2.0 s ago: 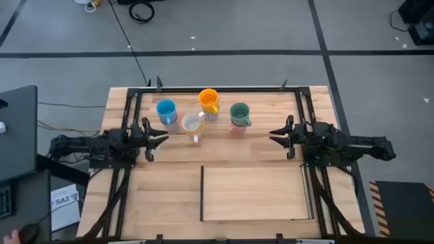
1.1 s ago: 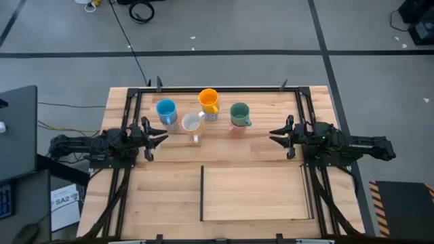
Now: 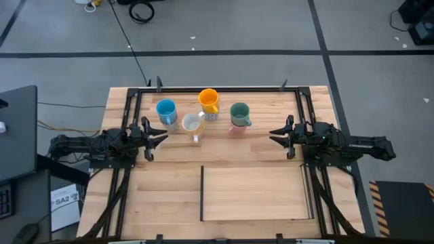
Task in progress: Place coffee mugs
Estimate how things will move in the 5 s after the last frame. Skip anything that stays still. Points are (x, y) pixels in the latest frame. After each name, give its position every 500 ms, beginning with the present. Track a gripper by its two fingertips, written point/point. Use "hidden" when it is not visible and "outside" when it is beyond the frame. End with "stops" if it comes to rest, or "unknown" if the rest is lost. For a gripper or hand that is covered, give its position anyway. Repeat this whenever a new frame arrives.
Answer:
robot's right gripper: (269, 136)/(269, 132) (270, 135)/(270, 131) (282, 124)/(282, 120) (286, 114)/(286, 107) (277, 101)/(280, 93) (254, 84)/(262, 78) (242, 88)/(249, 82) (241, 97)/(248, 92) (239, 107)/(245, 101) (240, 108)/(244, 104) (242, 107)/(243, 106)

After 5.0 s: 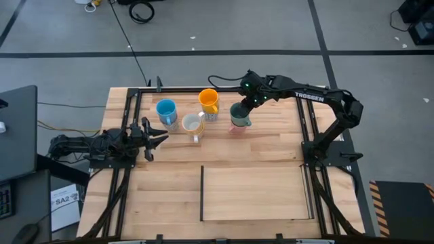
green mug: (240, 115) (239, 115) (239, 111) (243, 117) (254, 155) (275, 184) (286, 198) (293, 202) (296, 204) stops
robot's right gripper: (242, 107)/(243, 106) (242, 107)/(242, 106) (242, 99)/(243, 99) (246, 107)/(246, 107) (255, 148)/(256, 148) (277, 174)/(278, 174) (295, 192)/(295, 192) (298, 192)/(298, 192) (300, 194)/(301, 192) (302, 196)/(303, 193) (301, 198)/(304, 191)

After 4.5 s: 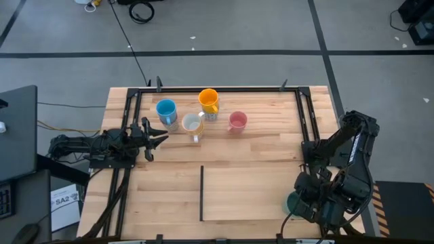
robot's right gripper: (302, 196)/(303, 193) (301, 198)/(304, 191) (301, 198)/(304, 191) (304, 196)/(306, 188) (303, 179)/(305, 172) (291, 140)/(294, 134) (284, 110)/(290, 107) (269, 103)/(276, 101) (255, 107)/(261, 106) (242, 112)/(248, 110) (243, 117)/(249, 115)

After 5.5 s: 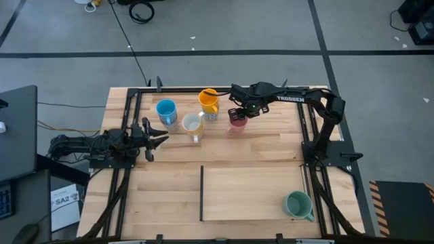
pink mug: (237, 123) (237, 123) (237, 123) (239, 126) (241, 132) (243, 137) stops
robot's right gripper: (241, 119)/(247, 117) (241, 119)/(247, 117) (245, 119)/(247, 118) (246, 120)/(247, 119) (244, 126)/(244, 126) (243, 129)/(243, 127) (243, 130)/(244, 126) (241, 130)/(246, 126) (248, 132)/(253, 129) (248, 138)/(253, 135) (251, 136)/(251, 136)

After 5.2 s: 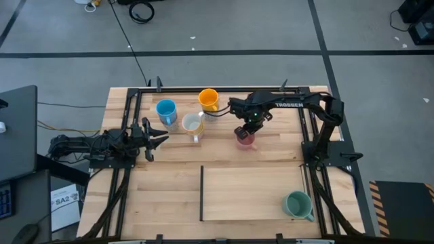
pink mug: (245, 140) (248, 138) (250, 162) (263, 188) (265, 194) (266, 200) (267, 204) stops
robot's right gripper: (251, 135)/(252, 134) (252, 128)/(252, 128) (258, 156)/(259, 156) (270, 181)/(271, 181) (274, 196)/(274, 195) (276, 196)/(277, 196) (275, 199)/(276, 198) (277, 199)/(278, 198) stops

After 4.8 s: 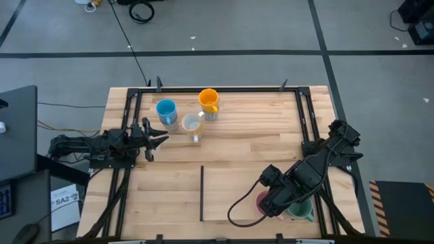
robot's left gripper: (169, 132)/(169, 136) (169, 132)/(169, 136) (169, 132)/(169, 136) (167, 130)/(168, 134) (160, 121)/(161, 125) (167, 106)/(169, 110) (176, 71)/(182, 76) (192, 65)/(198, 70) (202, 81)/(207, 85) (199, 90)/(204, 95) (199, 97)/(204, 101)
robot's right gripper: (275, 200)/(279, 196) (273, 198)/(277, 193) (274, 191)/(278, 186) (263, 153)/(266, 148) (260, 131)/(262, 125) (259, 127)/(261, 121) (260, 120)/(261, 114) (260, 119)/(261, 113) (260, 122)/(261, 116) stops

